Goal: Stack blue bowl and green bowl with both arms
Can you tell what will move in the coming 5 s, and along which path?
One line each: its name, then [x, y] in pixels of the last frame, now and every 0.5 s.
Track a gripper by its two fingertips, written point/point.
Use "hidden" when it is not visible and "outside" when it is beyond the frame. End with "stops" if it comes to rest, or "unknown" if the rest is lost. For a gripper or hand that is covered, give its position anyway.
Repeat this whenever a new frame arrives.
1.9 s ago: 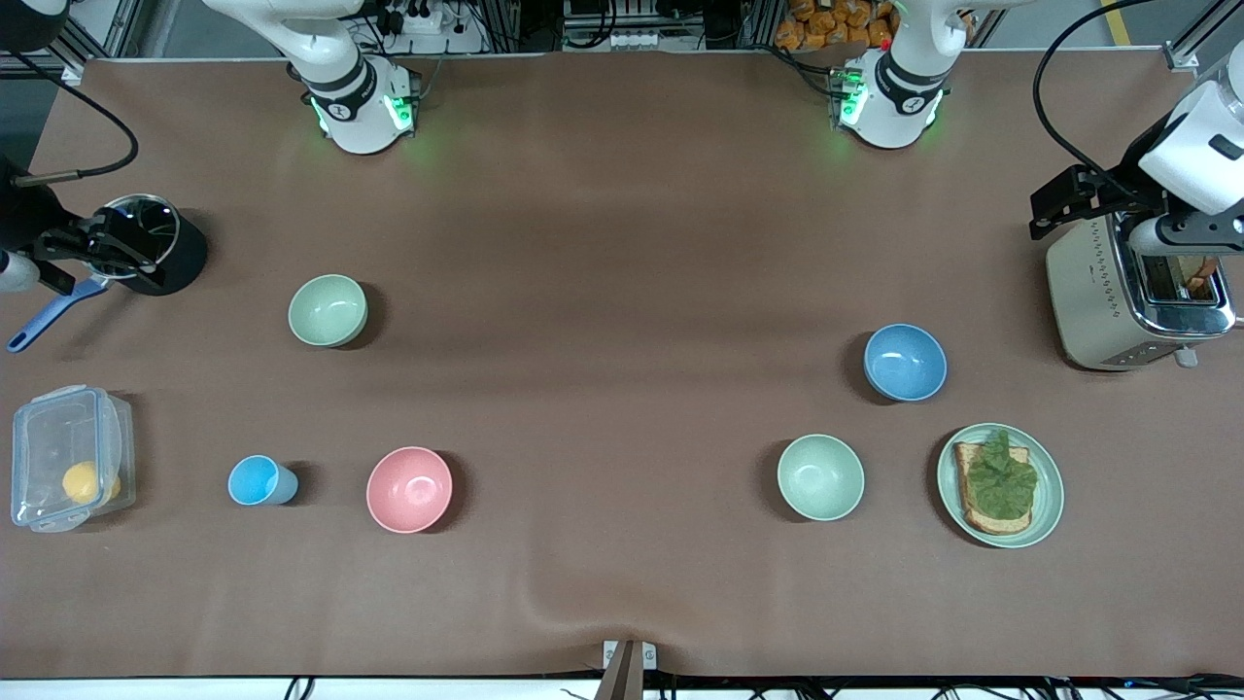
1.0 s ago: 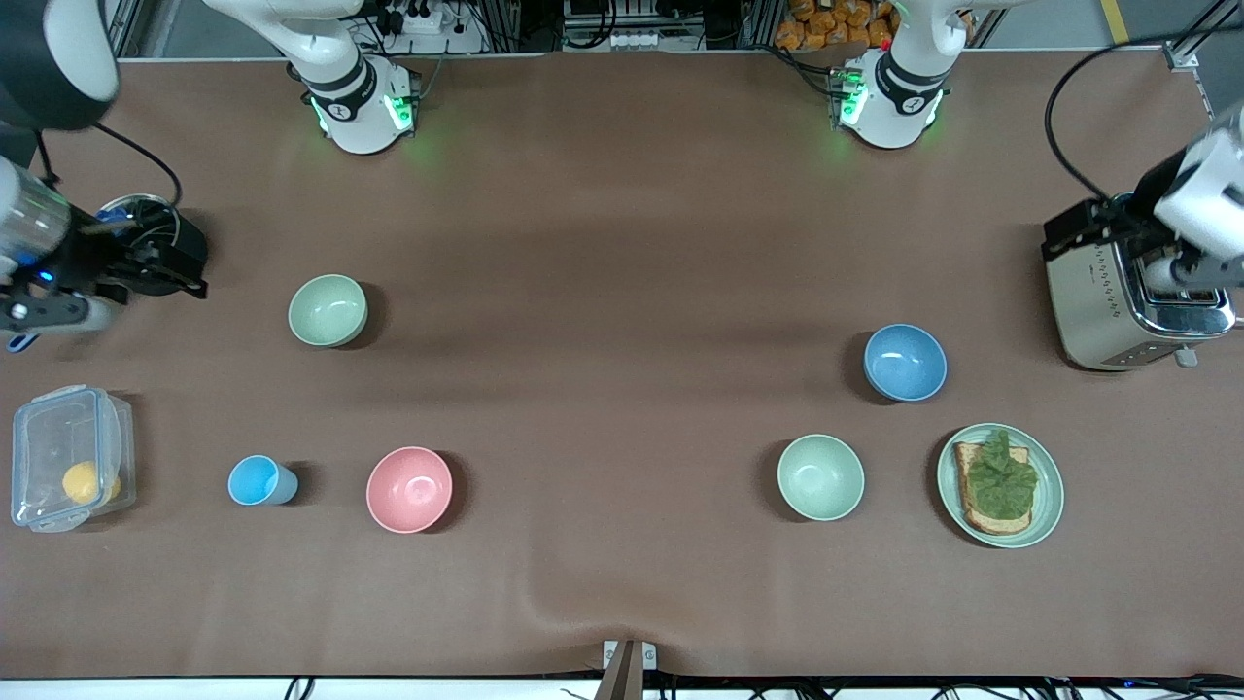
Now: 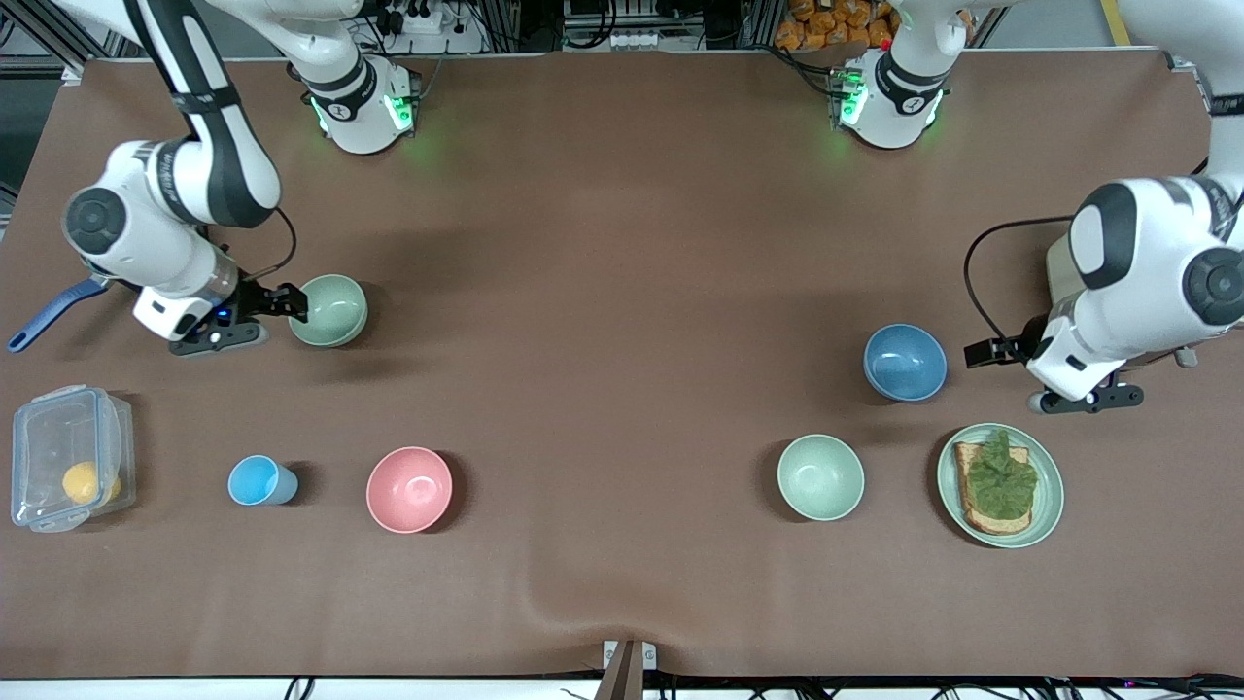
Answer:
green bowl: [327, 311] [327, 311] [339, 319] [379, 321] [484, 308] [575, 296] [625, 295] [640, 298] stops
blue bowl: [904, 362] [904, 362] [904, 362] [904, 362] [904, 362] [904, 362] [907, 366] [910, 376] [902, 376] [887, 368] [852, 359]
robot's left gripper: [971, 362]/[1027, 356] [950, 366]/[1003, 360] [932, 362]/[983, 357] [926, 361]/[966, 357] [923, 363]/[956, 360] [932, 363]/[947, 362] [940, 364]/[942, 364] [945, 376]/[948, 376] [936, 376]/[938, 375] [926, 367]/[929, 367] [894, 354]/[897, 353]
robot's right gripper: [257, 327]/[303, 318] [263, 337]/[303, 326] [293, 337]/[300, 335] [340, 336]/[343, 336] [457, 313]/[460, 314] [546, 294]/[549, 295] [605, 290]/[607, 291] [611, 296]/[614, 297] [599, 295]/[631, 307] [565, 304]/[603, 331] [567, 308]/[593, 346]

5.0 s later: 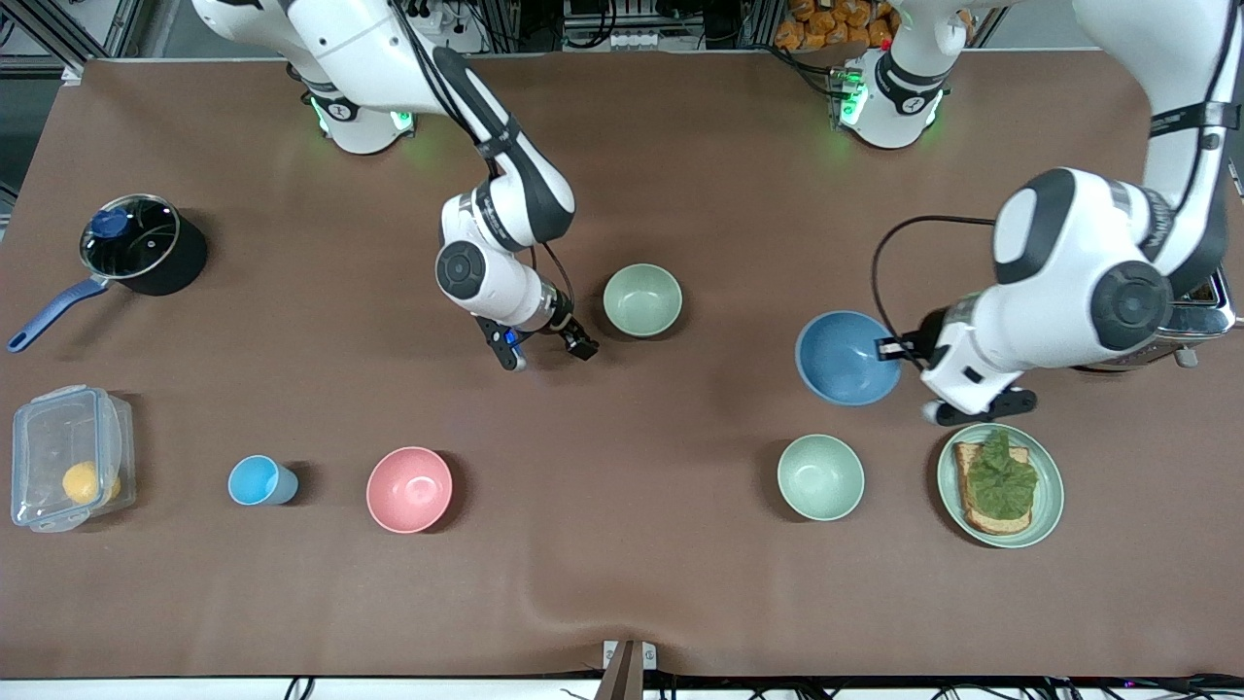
blue bowl: [848, 358] [784, 336] [737, 326] [691, 314] [649, 302] [647, 297] stops
robot's left gripper: [888, 352]/[891, 351] [825, 324]/[828, 323] [774, 314]/[777, 313] [724, 302]/[726, 301] [683, 291]/[685, 290] [682, 287]/[684, 286] [677, 282]/[679, 282] [674, 285]/[676, 284] [664, 290]/[686, 281] [651, 307]/[694, 289] [726, 321]/[776, 299]
robot's right gripper: [568, 308]/[593, 346] [586, 307]/[606, 348] [590, 308]/[608, 351] [585, 314]/[601, 357] [583, 315]/[599, 359] [583, 316]/[599, 359] [584, 315]/[599, 358] [584, 315]/[600, 358] [584, 314]/[600, 358] [585, 312]/[602, 355] [539, 340]/[558, 383]

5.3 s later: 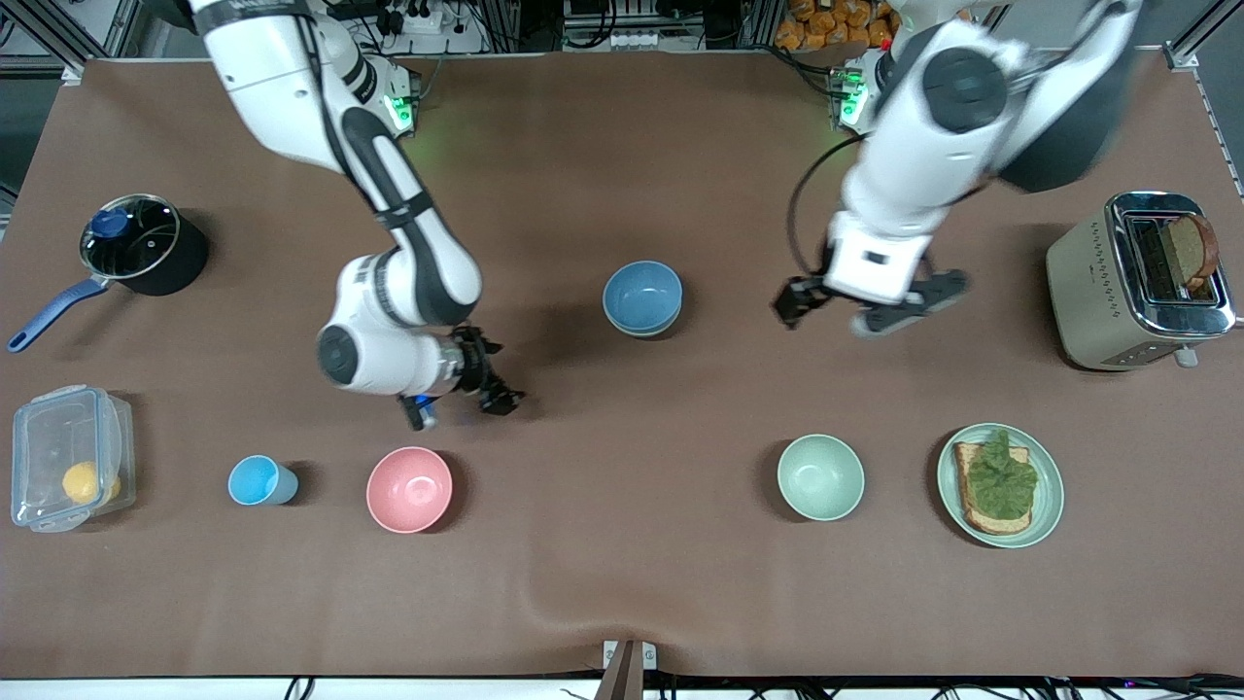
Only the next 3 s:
robot's left gripper: [796, 324]/[854, 298] [924, 324]/[990, 298] [1012, 304]/[1083, 285] [1048, 294]/[1127, 285] [1053, 275]/[1133, 268] [1051, 264]/[1131, 256] [1045, 261]/[1126, 254]
robot's right gripper: [495, 352]/[516, 396] [365, 368]/[397, 410] [194, 368]/[231, 406] [57, 332]/[117, 349] [34, 277]/[110, 277] [49, 282]/[124, 282] [58, 292]/[132, 292]

